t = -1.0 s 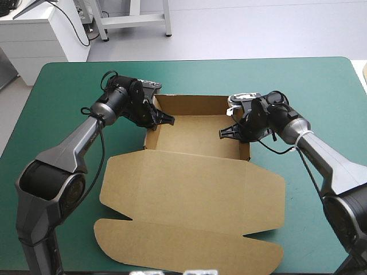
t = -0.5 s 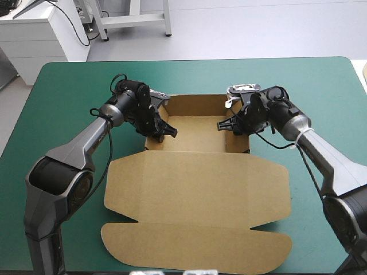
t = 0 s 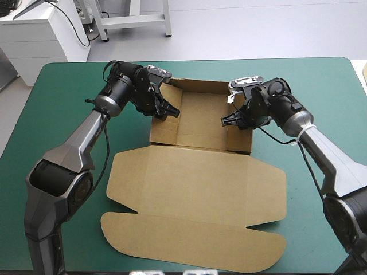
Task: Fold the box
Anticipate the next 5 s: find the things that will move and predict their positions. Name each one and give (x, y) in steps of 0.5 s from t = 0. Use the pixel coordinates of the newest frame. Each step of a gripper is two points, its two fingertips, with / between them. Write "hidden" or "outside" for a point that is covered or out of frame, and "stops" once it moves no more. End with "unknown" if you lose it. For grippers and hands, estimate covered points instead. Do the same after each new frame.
brown cardboard box with lid: (197, 182) (200, 177) (203, 172) (199, 169) (198, 167) (198, 166) (198, 166) (198, 165) (199, 165) (210, 161) (278, 151)
left gripper: (160, 119)/(165, 120) (160, 118)/(164, 119) (160, 117)/(164, 118) (159, 114)/(162, 115) (158, 112)/(162, 113) (145, 105)/(149, 105) (126, 124)/(129, 125) (108, 169)/(112, 170) (90, 214)/(94, 216) (82, 234)/(86, 236) (76, 238)/(80, 240)
right gripper: (239, 128)/(243, 128) (237, 125)/(241, 125) (234, 123)/(238, 123) (234, 123)/(238, 123) (233, 116)/(237, 116) (237, 108)/(242, 108) (238, 110)/(245, 110) (237, 114)/(243, 114) (236, 118)/(242, 118) (247, 117)/(251, 117) (311, 108)/(315, 108)

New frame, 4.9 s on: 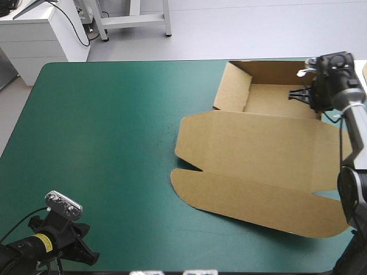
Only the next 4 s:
brown cardboard box with lid: (267, 151) (326, 152) (330, 160) (334, 167) stops
left gripper: (79, 238)/(83, 240) (66, 237)/(70, 238) (63, 239)/(67, 240) (61, 240)/(65, 241) (60, 239)/(64, 241) (62, 224)/(70, 225) stops
right gripper: (311, 108)/(315, 108) outside outside outside outside (328, 174)/(359, 173) (314, 216)/(346, 214) (311, 219)/(342, 218) (308, 222)/(338, 221)

